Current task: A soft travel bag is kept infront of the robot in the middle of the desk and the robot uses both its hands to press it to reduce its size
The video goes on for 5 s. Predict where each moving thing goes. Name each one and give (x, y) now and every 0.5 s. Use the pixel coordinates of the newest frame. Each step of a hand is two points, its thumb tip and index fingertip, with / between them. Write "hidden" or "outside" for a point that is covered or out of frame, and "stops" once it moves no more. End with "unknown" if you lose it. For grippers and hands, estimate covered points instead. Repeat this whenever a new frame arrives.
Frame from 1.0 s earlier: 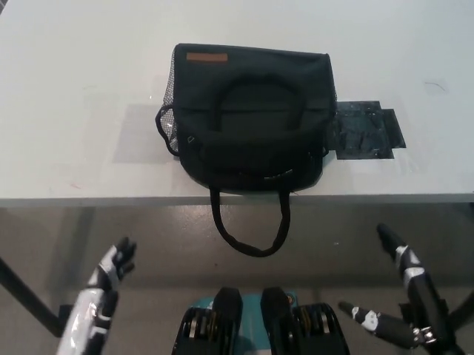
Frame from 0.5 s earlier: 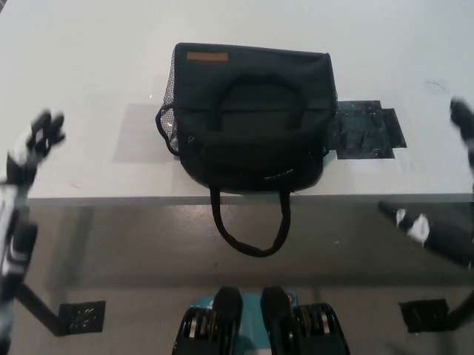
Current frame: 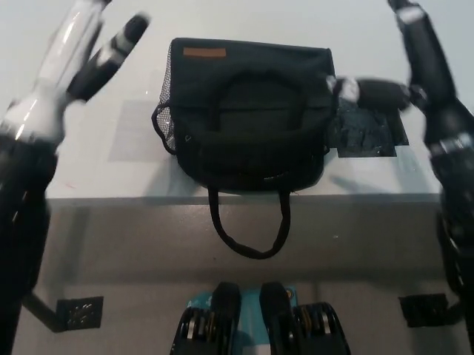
black soft travel bag: (248, 120) (248, 120) (248, 120) (248, 120) (248, 120) (248, 120) (252, 125) (265, 143) (267, 158) (264, 160) (265, 156)
left hand: (143, 17)/(115, 0) (239, 0)/(197, 0) (239, 25)/(200, 1) (236, 30)/(197, 0) (233, 26)/(192, 0) (230, 34)/(189, 2) (243, 60)/(204, 24) (269, 109)/(226, 75) (267, 139)/(225, 106) (265, 144)/(224, 108) (264, 135)/(225, 99)
right hand: (320, 80)/(385, 0) (264, 49)/(307, 0) (278, 59)/(315, 0) (286, 56)/(323, 0) (279, 44)/(316, 0) (263, 44)/(297, 0) (261, 77)/(288, 12) (267, 110)/(299, 54) (262, 135)/(294, 76) (260, 141)/(291, 80) (263, 127)/(292, 65)

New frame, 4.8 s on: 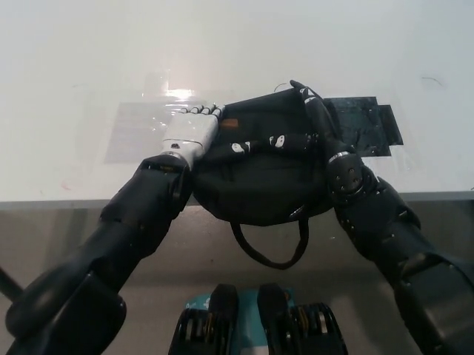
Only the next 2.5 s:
black soft travel bag: (263, 161) (269, 147) (269, 144) stops
left hand: (264, 145)/(224, 108) (264, 121)/(226, 87) outside outside (222, 87)/(191, 53) (197, 184)/(183, 132)
right hand: (260, 143)/(290, 82) (267, 103)/(295, 39) outside outside (326, 78)/(383, 31) (353, 172)/(392, 78)

